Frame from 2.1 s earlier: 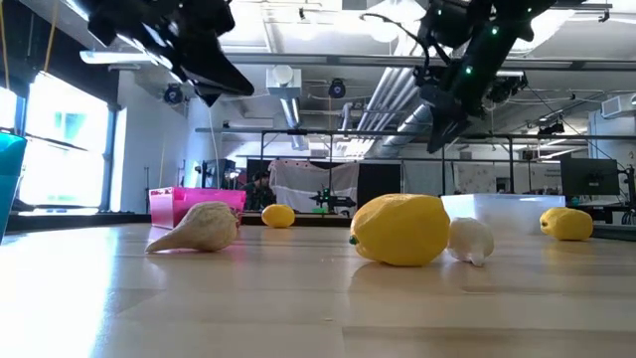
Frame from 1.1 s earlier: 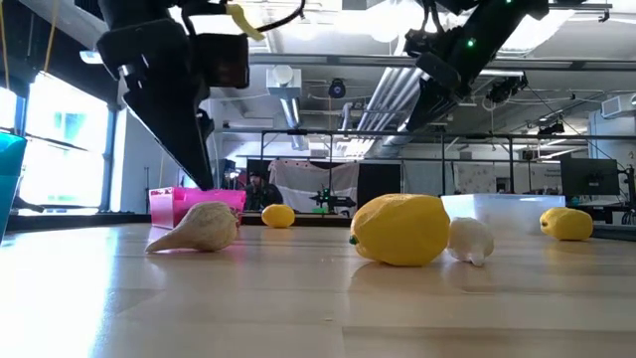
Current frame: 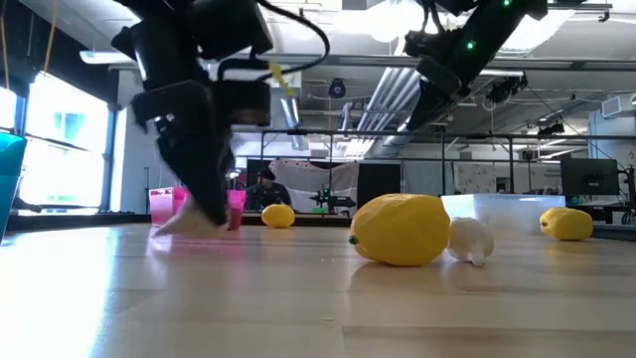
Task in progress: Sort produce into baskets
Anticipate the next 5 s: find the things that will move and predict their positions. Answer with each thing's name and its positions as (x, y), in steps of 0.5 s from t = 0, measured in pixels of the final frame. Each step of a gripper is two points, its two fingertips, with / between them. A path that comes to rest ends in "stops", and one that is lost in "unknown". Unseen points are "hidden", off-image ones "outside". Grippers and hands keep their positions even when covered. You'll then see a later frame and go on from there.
garlic bulb with long stem: (195, 216) (296, 137) (327, 43) (333, 27) (339, 11) (342, 4) (345, 3) (366, 29) (399, 75) (430, 121) (456, 169)
robot's left gripper: (225, 223)/(222, 222) (312, 132)/(312, 125) (337, 32)/(336, 22) outside outside outside outside outside outside (338, 21)/(339, 7) (338, 26)/(338, 13)
robot's right gripper: (409, 129)/(409, 129) (388, 144)/(388, 144) (365, 61)/(364, 72) (353, 13)/(350, 30) (344, 11)/(344, 24) (346, 19)/(350, 35) outside/(346, 8) (344, 3)/(344, 4) (356, 20)/(356, 21) (448, 137)/(449, 137) (471, 186)/(472, 186)

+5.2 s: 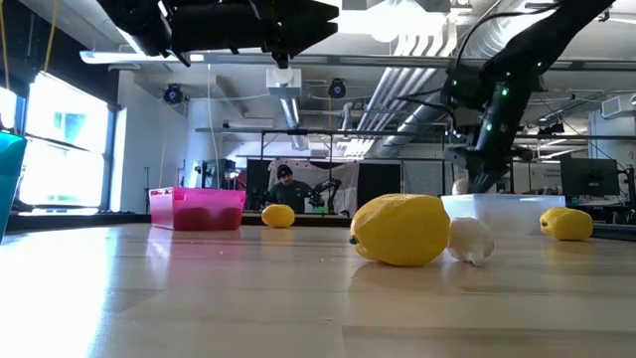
white garlic bulb: (470, 241) (470, 241) (470, 241) (470, 241) (472, 238) (474, 236) (435, 157) (409, 106) (447, 143) (480, 181) hidden
robot's left gripper: (338, 26)/(338, 13) (339, 35)/(339, 24) (349, 56)/(349, 55) (348, 57)/(348, 57) (348, 57)/(348, 56) (348, 58)/(348, 57) (348, 53)/(348, 53) (345, 58)/(345, 57) (334, 80)/(334, 80) (319, 105)/(319, 104) (318, 112)/(318, 112)
robot's right gripper: (474, 198)/(475, 198) (468, 190)/(481, 187) (447, 153)/(448, 153) (465, 136)/(461, 144) (472, 217)/(457, 216) (464, 246)/(456, 243) (416, 147)/(417, 149) (384, 79)/(387, 83) (447, 159)/(454, 159) (476, 183)/(483, 183) (482, 201)/(492, 200)

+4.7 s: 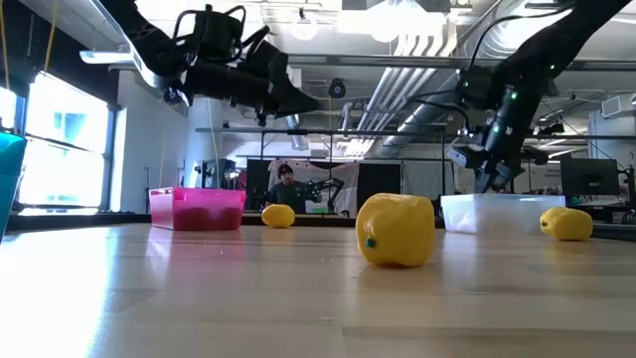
yellow lemon: hidden hidden hidden hidden hidden (377, 188) (346, 147) (335, 129) (325, 108) (316, 86) (232, 55)
robot's left gripper: (319, 106)/(319, 106) (318, 114)/(318, 114) (322, 102)/(322, 102) (307, 106)/(307, 106) (307, 108)/(307, 108) (307, 111)/(307, 111) (315, 104)/(317, 101) (319, 114)/(326, 109) (325, 112)/(327, 102) (325, 103)/(326, 99) (281, 51)/(275, 42)
robot's right gripper: (480, 197)/(487, 196) (479, 196)/(495, 193) (417, 158)/(426, 162) (409, 196)/(416, 195) (411, 225)/(416, 218) (393, 214)/(396, 214) (342, 146)/(342, 149) (334, 133)/(333, 137) (329, 119)/(328, 124) (330, 123)/(329, 130) (342, 155)/(343, 159)

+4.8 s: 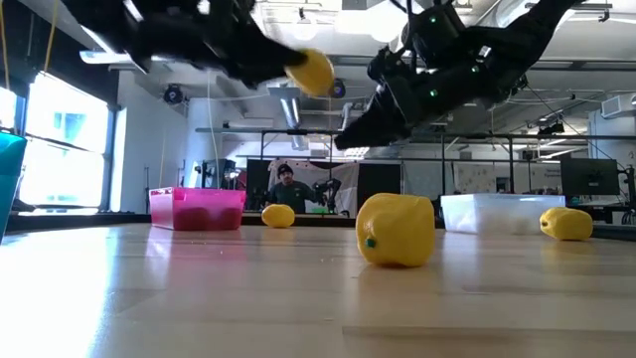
yellow lemon: (310, 73) (116, 29) hidden (0, 133) hidden hidden hidden hidden hidden hidden hidden
yellow lemon: (566, 224) (566, 224) (566, 224) (566, 224) (566, 224) (566, 224) (566, 224) (566, 224) (566, 224) (566, 224) (534, 218)
teal plastic basket: (9, 185) (9, 185) (9, 185) (9, 185) (15, 193) (20, 199) stops
robot's left gripper: (309, 68)/(307, 62) (196, 12)/outside outside outside outside outside (159, 95)/(157, 93) (275, 78)/(275, 78) (284, 117)/(284, 117) (286, 124)/(286, 124) (280, 130)/(280, 130)
robot's right gripper: (335, 142)/(337, 147) (343, 158)/(345, 160) (342, 156)/(344, 158) (342, 156)/(344, 158) (344, 160)/(346, 161) (345, 159)/(346, 160) (353, 151)/(353, 152) (467, 164)/(467, 164) (557, 190)/(541, 185) (568, 224)/(541, 217) (555, 234)/(543, 231)

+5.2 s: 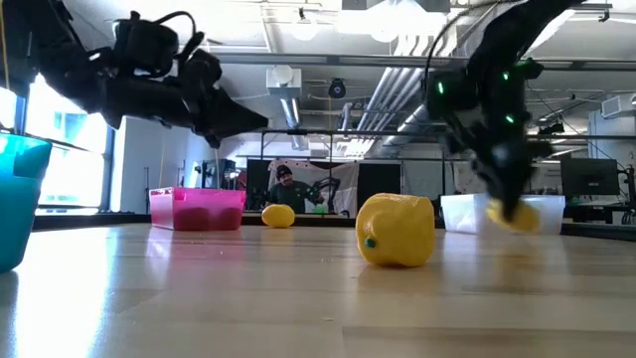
yellow lemon: (513, 215) (346, 113) (325, 91) (323, 83) (321, 75) (291, 72) (141, 24) hidden hidden hidden hidden
robot's left gripper: (269, 124)/(269, 124) (269, 118)/(269, 118) (289, 121)/(289, 112) (316, 98)/(315, 82) (330, 87)/(329, 75) (312, 87)/(310, 80) (165, 64)/(144, 43) outside outside outside outside
robot's right gripper: (507, 221)/(501, 220) (337, 105)/(338, 109) (317, 76)/(319, 82) (314, 62)/(315, 69) (313, 58)/(314, 67) (317, 36)/(323, 53) (328, 37)/(334, 53) (328, 44)/(334, 58) (328, 46)/(334, 60) (329, 49)/(334, 63) (330, 56)/(335, 67)

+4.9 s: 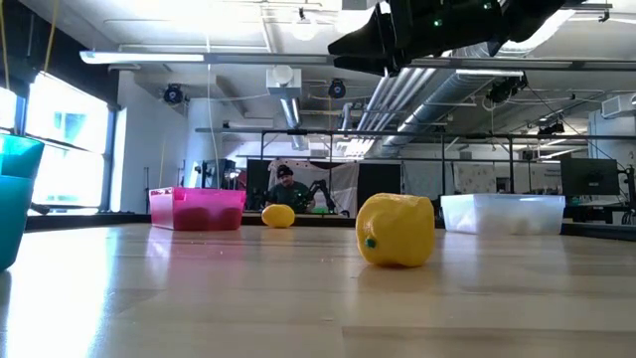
yellow lemon: hidden hidden hidden hidden hidden hidden hidden (417, 137) (347, 79) (320, 59) (318, 50)
robot's left gripper: outside (82, 136)/(80, 134) (256, 130)/(256, 130) (299, 143)/(299, 143) (299, 145)/(299, 145) (299, 146)/(299, 146) (297, 146)/(297, 146) (275, 78)/(275, 78) (290, 50)/(286, 39) (306, 52)/(303, 28) (301, 72)/(300, 51)
robot's right gripper: (329, 50)/(334, 63) (340, 87)/(343, 92) (428, 145)/(426, 148) outside outside outside outside (372, 105)/(373, 116) (315, 39)/(319, 47) (317, 31)/(321, 38) (316, 27)/(321, 34)

